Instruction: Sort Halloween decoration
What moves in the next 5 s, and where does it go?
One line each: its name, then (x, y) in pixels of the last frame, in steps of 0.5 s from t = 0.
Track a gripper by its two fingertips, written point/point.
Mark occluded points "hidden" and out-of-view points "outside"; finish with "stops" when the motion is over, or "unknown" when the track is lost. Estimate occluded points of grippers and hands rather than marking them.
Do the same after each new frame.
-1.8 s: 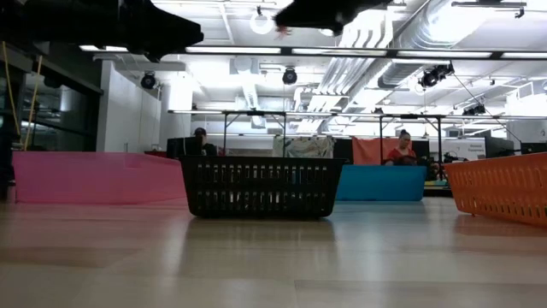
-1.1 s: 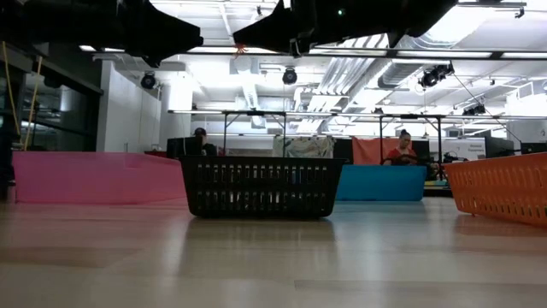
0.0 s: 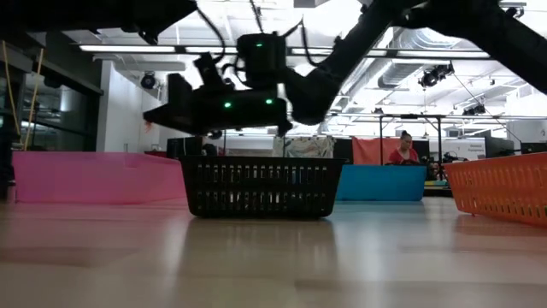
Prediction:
small orange spider toy: (148, 125) (141, 135) hidden hidden hidden hidden hidden hidden hidden hidden hidden
robot's left gripper: (196, 4)/outside (196, 4)/outside (196, 6)/outside (197, 15)/(193, 6) (200, 22)/(198, 14) (209, 46)/(207, 40) (210, 38)/(208, 30) (198, 46)/(194, 36) (188, 76)/(182, 62) outside outside
robot's right gripper: (146, 112)/(146, 112) (136, 123)/(141, 125) (133, 133)/(150, 136) (204, 135)/(215, 135) (277, 67)/(283, 78) (277, 56)/(281, 69) (277, 56)/(281, 68) (277, 55)/(281, 68) (276, 55)/(281, 67) (277, 47)/(282, 59) (281, 33)/(286, 44)

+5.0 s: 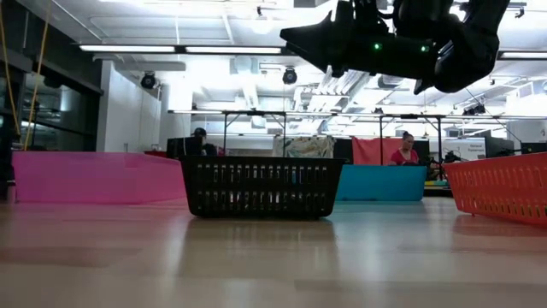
robot's right gripper: (281, 33)/(286, 44) (281, 42)/(287, 54) (281, 42)/(287, 53) (281, 43)/(287, 54) (280, 48)/(286, 59) (279, 51)/(285, 62) stops

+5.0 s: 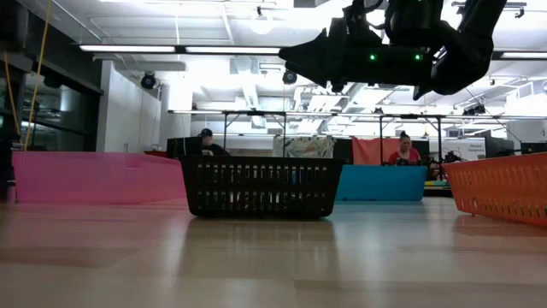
small green toy: hidden hidden hidden (238, 54) (268, 56) (423, 53) (498, 119) hidden hidden hidden hidden
black slotted basket: (262, 187) (272, 187) (283, 188) (293, 188) stops
robot's left gripper: outside (212, 135)/(212, 135) (254, 77)/(254, 77) (240, 47)/(240, 47) (267, 48)/(267, 48) (419, 42)/(419, 42) (497, 99)/(497, 99) (499, 111)/(518, 109) (366, 89)/(369, 78) (235, 11)/outside (231, 11)/outside
robot's right gripper: (279, 53)/(285, 64) (278, 50)/(283, 61) (286, 27)/(280, 42) (301, 26)/(295, 44) outside/(308, 20) outside outside outside outside outside outside

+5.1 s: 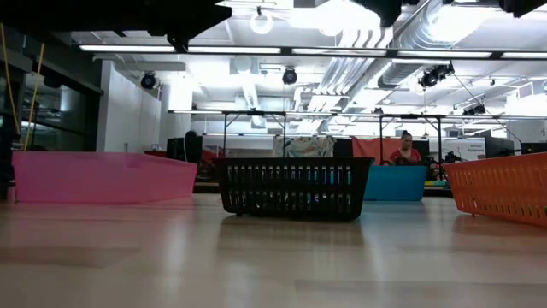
small green toy: hidden hidden hidden hidden hidden hidden (324, 136) (335, 63) (338, 38) (371, 69) (507, 132)
robot's left gripper: (231, 9)/outside outside outside outside outside outside outside outside (238, 30)/(238, 18) (238, 37)/(238, 25) (238, 44)/(238, 33)
robot's right gripper: outside (262, 105)/(278, 115) (247, 163)/(264, 163) (244, 193)/(263, 193) (246, 197)/(261, 197) (251, 178)/(252, 178) (297, 128)/(298, 128) (341, 62)/(341, 62) (341, 32)/(341, 32) (356, 51)/(356, 51) (517, 120)/(517, 120)

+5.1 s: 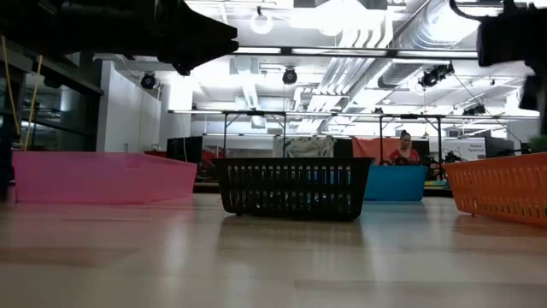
pink plastic bin: (104, 178) (104, 178) (104, 178) (104, 178) (104, 178) (107, 178) (114, 178) (121, 178) stops
robot's left gripper: (238, 44)/(238, 33) (238, 45)/(238, 34) (238, 46)/(238, 35) (236, 56)/(238, 45) (232, 139)/(240, 136) (223, 191)/(230, 191) (226, 196)/(232, 195) (224, 195)/(228, 197) (224, 196)/(224, 196) (232, 186)/(232, 186) (232, 165)/(228, 166)
robot's right gripper: (543, 134)/(543, 134) outside outside (461, 25)/(452, 45) (426, 24)/(421, 37) (430, 37)/(425, 49) (430, 38)/(425, 49) (427, 38)/(422, 49) stops

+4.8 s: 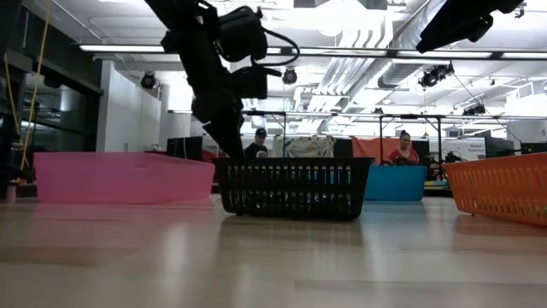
robot's left gripper: (241, 163)/(241, 164) (235, 179)/(228, 181) (228, 200)/(220, 204) (222, 202)/(221, 202) (230, 163)/(230, 163) (251, 126)/(251, 126) (266, 188)/(263, 190) (272, 203)/(270, 206) (261, 201)/(261, 201) (258, 131)/(258, 131) (251, 158)/(250, 159)

